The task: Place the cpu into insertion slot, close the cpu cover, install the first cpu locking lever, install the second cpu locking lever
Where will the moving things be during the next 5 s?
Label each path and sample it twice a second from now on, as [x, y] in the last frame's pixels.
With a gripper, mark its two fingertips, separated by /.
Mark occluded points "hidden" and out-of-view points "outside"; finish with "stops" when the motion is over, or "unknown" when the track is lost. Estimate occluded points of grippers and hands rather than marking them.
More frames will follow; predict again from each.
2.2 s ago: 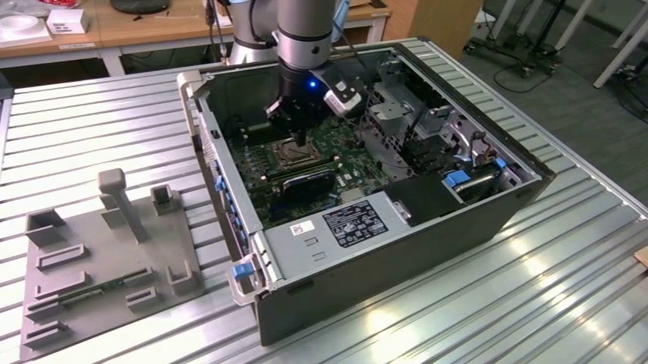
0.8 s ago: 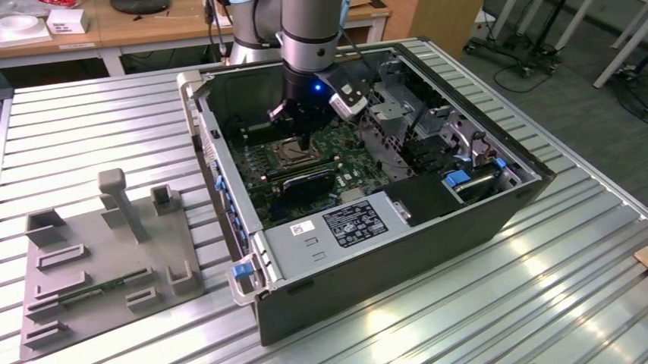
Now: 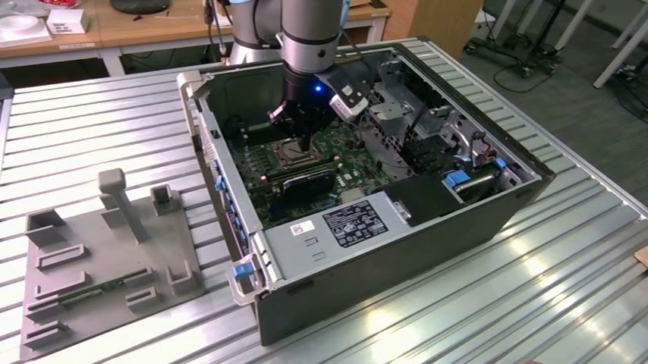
gripper: [306, 153]/[305, 153] [305, 153]/[305, 153] [305, 153]/[304, 153] [305, 153]/[304, 153] [303, 154]/[303, 154] [300, 155]/[300, 155] [296, 157]/[296, 157] stops

